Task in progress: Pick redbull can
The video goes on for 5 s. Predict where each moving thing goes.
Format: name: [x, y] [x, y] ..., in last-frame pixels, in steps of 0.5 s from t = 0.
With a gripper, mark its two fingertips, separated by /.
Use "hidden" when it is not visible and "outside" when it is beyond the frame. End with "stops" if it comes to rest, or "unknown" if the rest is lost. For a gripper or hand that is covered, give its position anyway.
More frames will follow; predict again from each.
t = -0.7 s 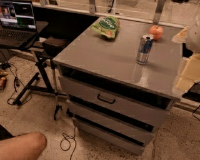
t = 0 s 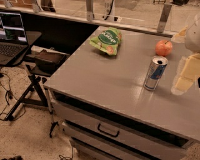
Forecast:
silver and blue Red Bull can: [155, 73] [137, 74] [120, 75] [107, 74] stops
robot gripper: [172, 39]/[175, 92] [172, 39]/[175, 92] [172, 39]/[175, 92] [172, 39]/[175, 92] [172, 41]/[169, 93] [173, 49]/[162, 93] [167, 50]/[153, 92] [158, 48]/[142, 91] [148, 47]/[132, 89] [143, 51]/[124, 91] [136, 58]/[115, 95]

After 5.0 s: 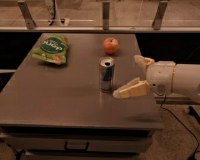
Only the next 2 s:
robot gripper: [136, 58]/[115, 95] [127, 59]/[107, 96] [119, 60]/[99, 97] [112, 64]/[96, 90] [105, 68]/[93, 82]

